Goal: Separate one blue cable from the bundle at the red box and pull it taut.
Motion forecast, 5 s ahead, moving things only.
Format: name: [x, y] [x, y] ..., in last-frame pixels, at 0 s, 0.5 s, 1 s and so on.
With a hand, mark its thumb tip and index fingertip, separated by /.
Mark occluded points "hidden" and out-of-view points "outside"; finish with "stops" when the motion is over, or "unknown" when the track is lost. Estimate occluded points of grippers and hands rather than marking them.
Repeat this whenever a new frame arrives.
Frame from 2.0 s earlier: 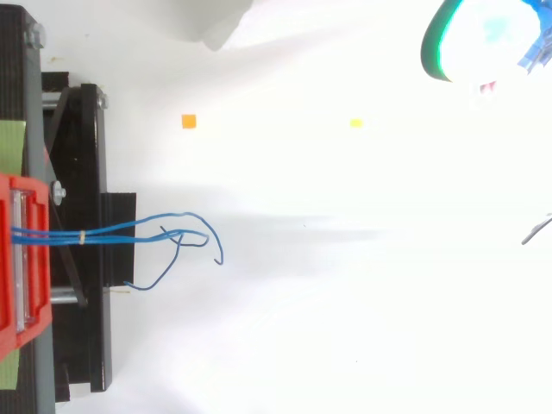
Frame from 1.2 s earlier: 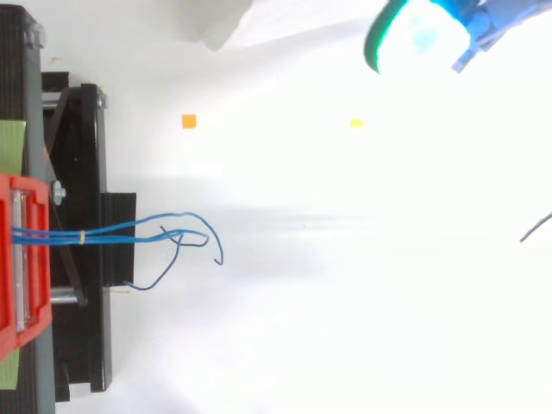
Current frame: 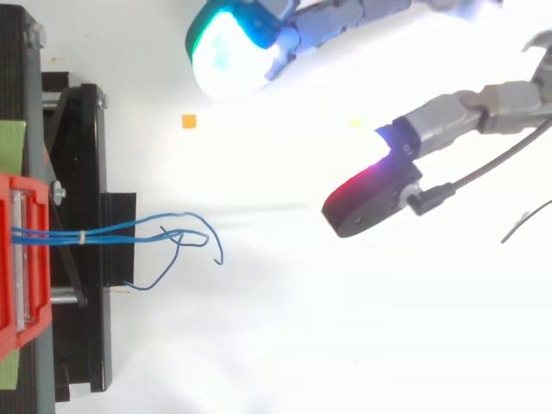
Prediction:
robot hand with glowing fingertips: [326, 210]/[224, 88] [272, 221]/[186, 103] [256, 225]/[176, 106] [202, 240]/[137, 141] [188, 273]/[115, 198] [179, 286]/[108, 224] [168, 294]/[105, 242] [158, 301]/[101, 260] [159, 281]/[103, 248] [160, 261]/[105, 230] [147, 273]/[93, 247]

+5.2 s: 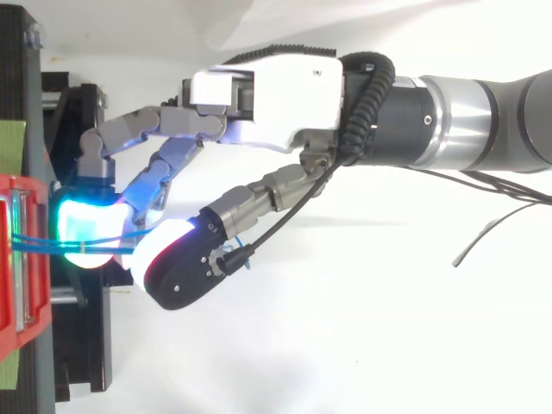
blue cable: [141, 233] [142, 241] [143, 250] [143, 261] [149, 257] [155, 260] [151, 258] [157, 255] [162, 255] [161, 259] [159, 264]
blue cable: [133, 250] [133, 256] [133, 264] [133, 273] [134, 267] [135, 269] [133, 264] [134, 261] [134, 261] [130, 272] [127, 284]
blue cable: [138, 252] [138, 259] [138, 268] [138, 277] [140, 271] [141, 274] [141, 269] [142, 266] [142, 265] [140, 276] [138, 287]
robot hand with glowing fingertips: [141, 280]/[87, 258] [147, 292]/[93, 264] [153, 299]/[101, 272] [157, 288]/[118, 284] [158, 284]/[124, 280] [170, 297]/[136, 284] [175, 304]/[153, 282] [188, 313]/[159, 278] [199, 320]/[165, 275] stops

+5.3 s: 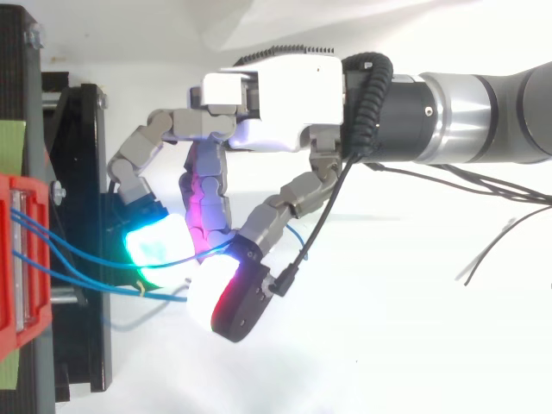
blue cable: [159, 267] [158, 260] [155, 261] [154, 256] [152, 250] [153, 253] [151, 254] [158, 261] [168, 266] [186, 261] [200, 250]
robot hand with glowing fingertips: [198, 317]/[169, 277] [184, 286]/[163, 279] [190, 298]/[160, 279] [182, 293]/[163, 275] [175, 288]/[166, 270] [169, 282]/[163, 273] [157, 282]/[154, 277] [179, 291]/[181, 281] [207, 298]/[211, 283] [251, 297]/[250, 281] [274, 282]/[272, 273]

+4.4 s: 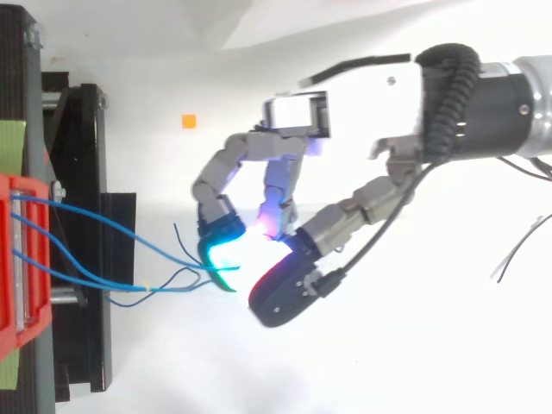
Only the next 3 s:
blue cable: [183, 263] [197, 252] [209, 244] stops
blue cable: [136, 290] [134, 298] [132, 305] stops
robot hand with glowing fingertips: [246, 300]/[246, 282] [269, 285]/[267, 274] [288, 273]/[284, 268] stops

